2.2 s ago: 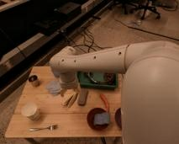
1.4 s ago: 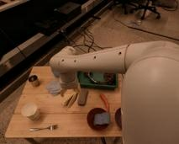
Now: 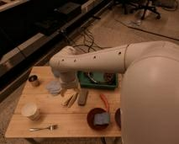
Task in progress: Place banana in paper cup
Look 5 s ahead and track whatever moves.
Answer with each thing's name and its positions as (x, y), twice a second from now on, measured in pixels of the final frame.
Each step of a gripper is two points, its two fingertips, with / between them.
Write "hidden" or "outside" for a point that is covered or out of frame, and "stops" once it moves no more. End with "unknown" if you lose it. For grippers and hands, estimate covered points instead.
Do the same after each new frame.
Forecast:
peeled banana: (70, 100) (70, 100) (70, 100) (70, 100) (70, 100) (70, 100) (70, 100) (68, 101) (66, 101) (67, 97) (64, 93)
robot's right gripper: (62, 95)/(80, 93) (66, 98)/(82, 97) (68, 98)/(83, 98) (68, 97)/(83, 97) (67, 95)/(82, 96) (66, 94)/(80, 95) (63, 93)/(77, 94) (64, 95)/(71, 95) (67, 95)/(68, 96) (69, 90)/(70, 90) (68, 88)/(69, 88)

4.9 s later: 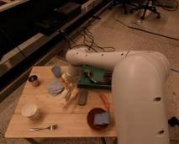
peeled banana: (64, 93) (64, 93) (63, 92) (54, 87) (47, 89) hidden hidden hidden hidden (47, 90) (46, 89)
robot's right gripper: (68, 88)/(69, 88) (68, 88)/(69, 88) (67, 88)/(68, 88) (56, 81)/(57, 81) (45, 81)/(47, 80) (45, 83)/(46, 83) (45, 85)/(47, 84) stops

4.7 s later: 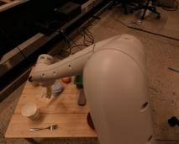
peeled banana: (47, 90) (46, 88) (42, 84) (33, 84) (26, 91) (25, 95) (27, 96) (27, 96) (27, 97) (27, 97) (25, 97)
robot's right gripper: (46, 84)/(47, 84) (48, 84)/(49, 84) (43, 81)/(45, 81) (34, 80)/(35, 79) (25, 87)/(26, 86) (25, 91)/(26, 90) (27, 90)/(28, 89) (26, 91)/(28, 90) (27, 91)/(28, 91) (27, 91)/(28, 91) (25, 91)/(26, 91)

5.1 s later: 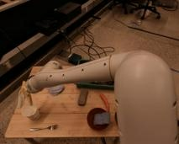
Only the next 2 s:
peeled banana: (24, 97) (24, 100) (24, 103) (24, 104) (28, 107)
robot's right gripper: (25, 91)/(26, 91) (24, 94)/(26, 93) (24, 97)/(27, 95) (18, 103)/(32, 93) (16, 106)/(35, 92)

